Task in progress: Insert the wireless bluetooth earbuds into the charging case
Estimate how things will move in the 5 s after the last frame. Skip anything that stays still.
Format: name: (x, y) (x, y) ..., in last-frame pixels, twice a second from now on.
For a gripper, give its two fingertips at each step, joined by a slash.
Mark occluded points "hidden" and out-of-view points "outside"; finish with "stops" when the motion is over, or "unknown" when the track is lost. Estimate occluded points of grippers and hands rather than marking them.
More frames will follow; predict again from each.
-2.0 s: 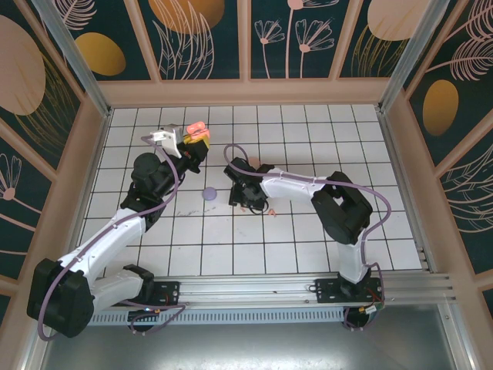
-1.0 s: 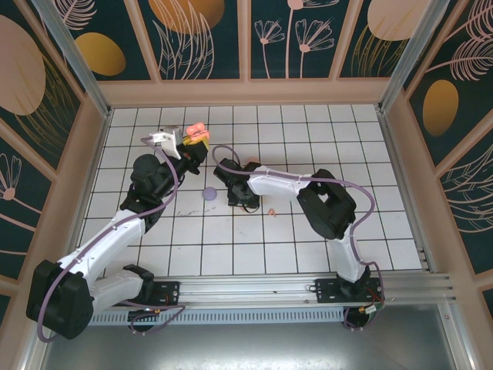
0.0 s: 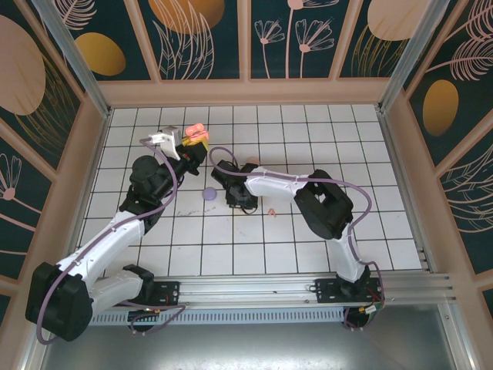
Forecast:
coral pink charging case: (197, 133) (197, 133) (197, 133) (203, 140) (224, 155) (233, 149) (233, 143) (233, 136) (232, 133) stops
robot's left gripper: (200, 137)/(204, 138) (200, 137)/(204, 138) (198, 134)/(203, 136) (208, 145)/(212, 149) (227, 159)/(231, 164) (235, 150)/(240, 156) (236, 140)/(241, 145) (236, 137)/(241, 142) stops
robot's right gripper: (238, 203)/(245, 204) (240, 203)/(246, 203) (247, 185)/(253, 186) (262, 153)/(268, 154) (263, 135)/(269, 135) (254, 131)/(258, 130) (246, 127)/(249, 125) (237, 130)/(240, 128) (233, 131)/(237, 129) (232, 129)/(236, 127) (228, 131)/(232, 129)

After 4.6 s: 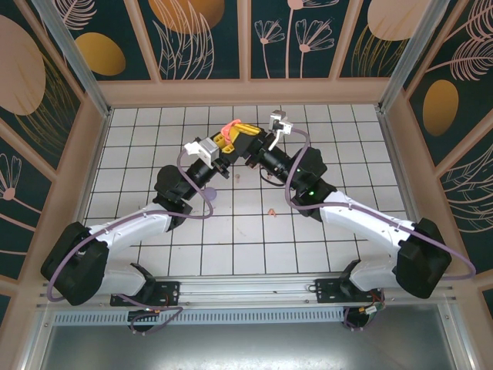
robot's right gripper: (232, 129)/(236, 127) (228, 131)/(231, 129) (230, 129)/(234, 127) (230, 130)/(233, 128) (231, 130)/(234, 128) (232, 132)/(236, 130) (233, 131)/(238, 129) (230, 132)/(234, 130) (233, 131)/(240, 128) (229, 133)/(243, 127) (262, 131)/(277, 128)

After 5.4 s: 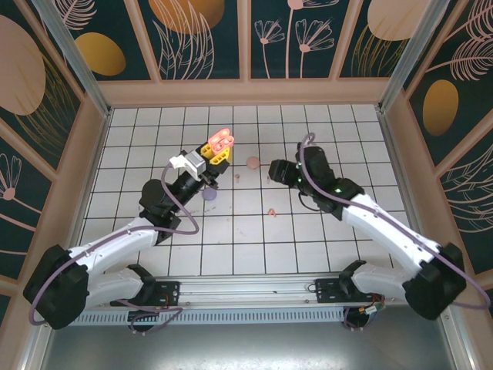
robot's right gripper: (274, 166)/(293, 170) (270, 201)/(285, 197) (266, 209)/(278, 204) (265, 213)/(276, 208) (266, 213)/(275, 209) (267, 212)/(274, 208) (268, 211)/(273, 209) (264, 192)/(269, 190) (263, 142)/(269, 140) (254, 111)/(260, 107) (237, 113)/(242, 110)

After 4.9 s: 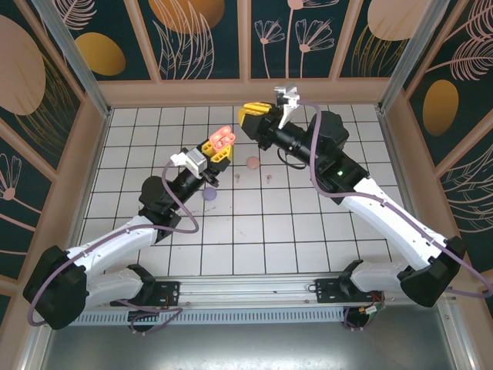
robot's right gripper: (240, 111)/(245, 107) (232, 122)/(236, 118) (228, 123)/(233, 119) (228, 125)/(233, 122) (230, 125)/(234, 122) (238, 118)/(242, 115) (231, 126)/(235, 122) (231, 126)/(235, 123) (231, 130)/(236, 127) (229, 135)/(234, 131) (228, 137)/(235, 132)

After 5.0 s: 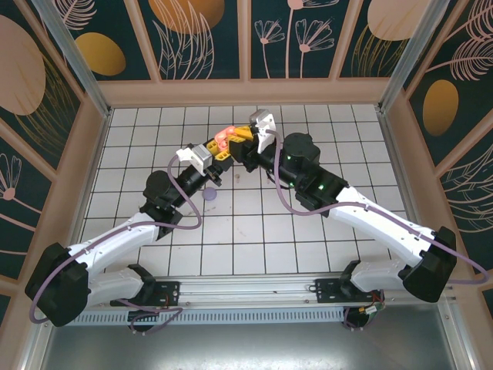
coral pink charging case: (226, 138) (227, 138) (228, 138) (228, 136) (229, 138) (238, 151) (241, 157) (243, 161) (260, 150) hidden hidden
first coral earbud: (223, 143) (224, 143) (225, 143) (225, 142) (226, 143) (235, 156) hidden hidden hidden hidden hidden
second coral earbud: hidden hidden (234, 139) (234, 137) (235, 139) (243, 153) hidden hidden hidden hidden hidden
robot's left gripper: (229, 140)/(234, 145) (230, 140)/(234, 145) (231, 140)/(235, 145) (231, 138)/(235, 143) (231, 140)/(236, 145) (240, 155)/(244, 160) (242, 158)/(246, 163) (245, 159)/(248, 164) (261, 150)/(265, 153) (306, 176)/(310, 176) (311, 178)/(316, 177)
robot's right gripper: (228, 137)/(235, 132) (229, 140)/(241, 132) (229, 148)/(247, 135) (236, 154)/(257, 138) (254, 138)/(275, 128) (249, 115)/(249, 115) (241, 134)/(241, 134) (262, 154)/(262, 154) (298, 154)/(314, 159) (320, 150)/(337, 158) (321, 150)/(337, 158)

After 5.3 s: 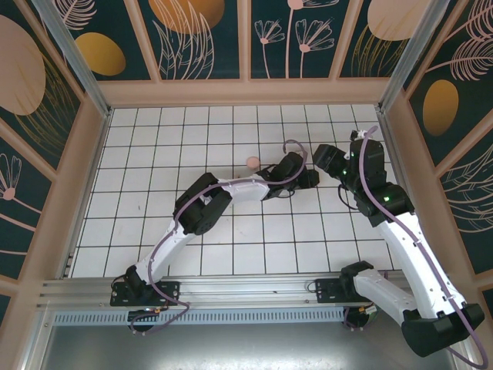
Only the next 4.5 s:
robot's left gripper: (308, 178)/(316, 177) (299, 174)/(312, 175) (277, 145)/(294, 147) (210, 136)/(240, 137) (171, 140)/(201, 134) (157, 143)/(183, 133) (166, 151)/(187, 139) (173, 154)/(193, 142) stops
robot's right gripper: (321, 150)/(337, 158) (321, 145)/(340, 154) (328, 132)/(348, 143) (287, 156)/(306, 163) (255, 174)/(274, 179) (235, 176)/(255, 180) (231, 169)/(250, 171) (254, 173)/(273, 176) (261, 160)/(280, 164) (251, 159)/(269, 160)

